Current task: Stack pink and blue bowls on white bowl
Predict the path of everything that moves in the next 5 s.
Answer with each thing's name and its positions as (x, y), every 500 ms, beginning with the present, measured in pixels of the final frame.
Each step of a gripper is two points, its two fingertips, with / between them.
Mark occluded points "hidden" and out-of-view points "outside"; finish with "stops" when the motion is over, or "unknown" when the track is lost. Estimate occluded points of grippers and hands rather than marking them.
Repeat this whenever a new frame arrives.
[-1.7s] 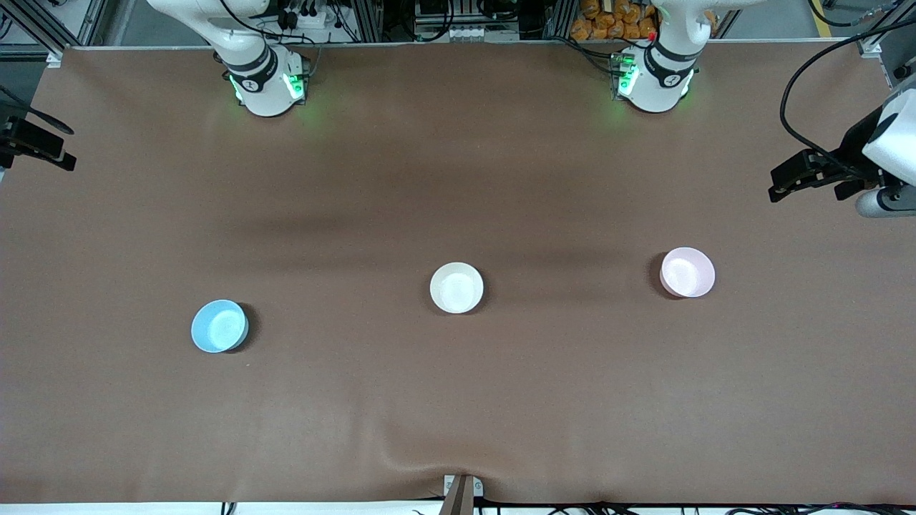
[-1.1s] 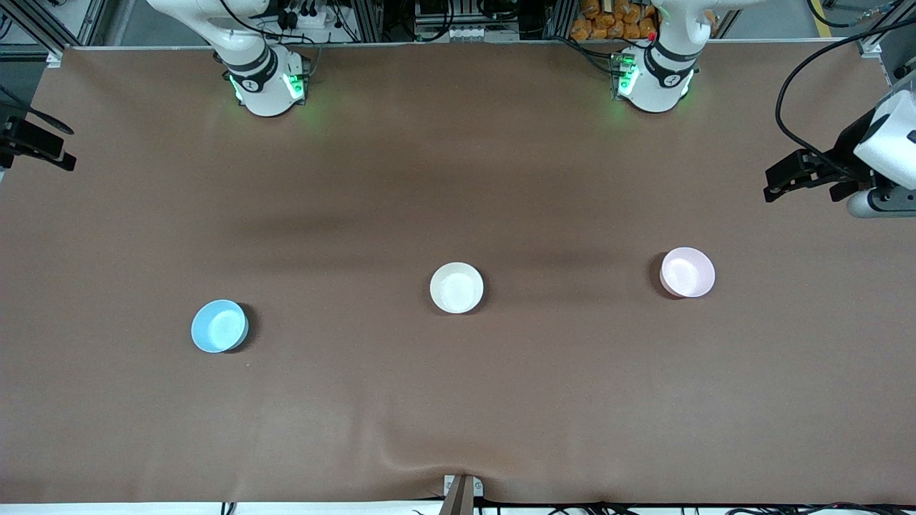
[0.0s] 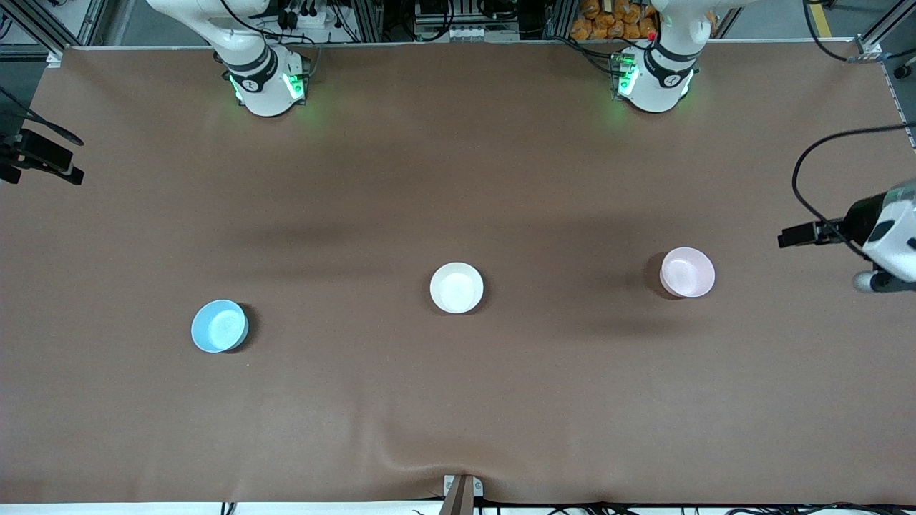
pink bowl: (687, 272) (687, 272) (687, 272) (687, 272) (687, 272) (678, 276) (667, 282) (643, 288) (549, 291) (479, 286) (459, 286)
robot's left gripper: (783, 242)/(833, 237) (757, 281)/(800, 278) (718, 279)/(756, 276) (707, 269)/(738, 267) (700, 272)/(724, 271) (699, 275)/(715, 275) (711, 276)/(712, 276) (669, 288)/(670, 288) (566, 291)/(567, 291) (498, 280)/(498, 279) (484, 282)/(485, 282)
robot's right gripper: (22, 178)/(80, 179) (27, 197)/(85, 198) (40, 216)/(96, 216) (37, 215)/(93, 216) (34, 215)/(91, 216) (36, 215)/(92, 216) (38, 218)/(95, 218) (36, 219)/(93, 220) (26, 215)/(81, 219) (31, 217)/(85, 220) (84, 239)/(134, 240)

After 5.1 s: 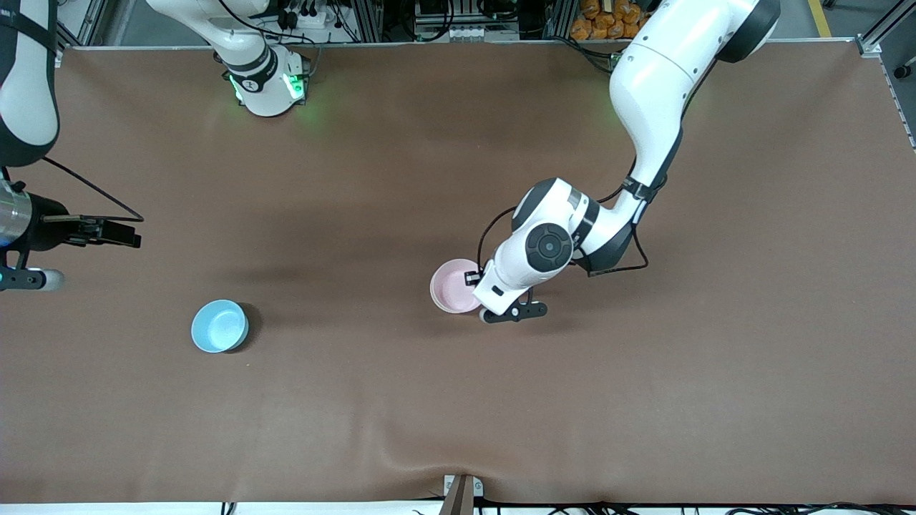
blue bowl: (219, 326) (219, 326) (219, 326) (219, 326) (220, 327) (221, 327) (220, 325) (229, 312) (289, 304) (352, 291) (415, 280)
robot's left gripper: (483, 281)/(484, 281) (479, 280)/(480, 280) (480, 280)/(481, 280) (480, 282)/(481, 282) (465, 289)/(492, 286) (529, 301)/(572, 292) (634, 259)/(687, 250) (749, 215)/(807, 207) (759, 195)/(819, 193) (781, 198)/(841, 195) (781, 196)/(840, 192)
robot's right gripper: (87, 241)/(137, 242) (122, 264)/(166, 264) (154, 287)/(194, 287) (175, 310)/(212, 310) (187, 313)/(219, 315) (202, 319)/(205, 319) (199, 325)/(200, 325) (205, 316)/(206, 316) (272, 308)/(273, 308) (332, 291)/(333, 291) (413, 268)/(414, 269)

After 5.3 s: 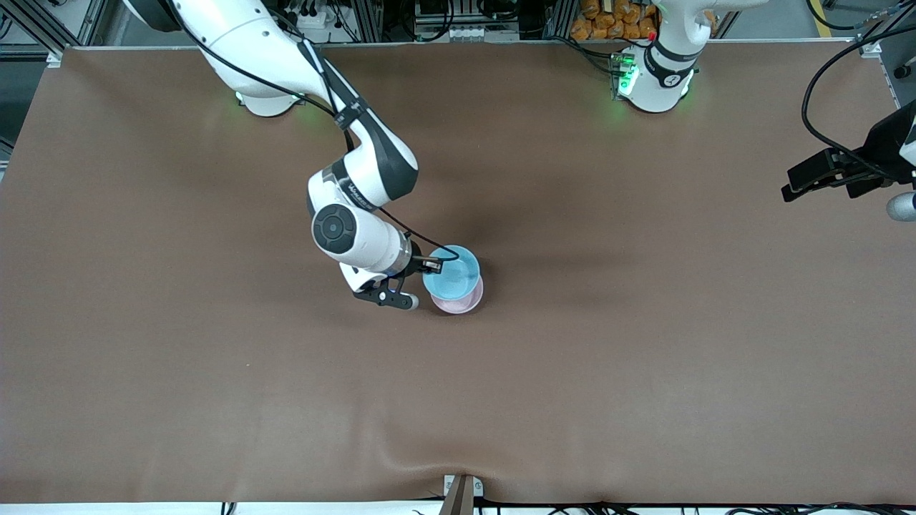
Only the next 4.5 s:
robot's right gripper: (427, 269)/(429, 269) (428, 278)/(429, 278) (428, 279)/(430, 279) (405, 284)/(432, 290) (308, 297)/(346, 303) (200, 266)/(245, 267) (154, 227)/(206, 226) (50, 179)/(105, 179) (40, 154)/(95, 154) (33, 158)/(90, 159)

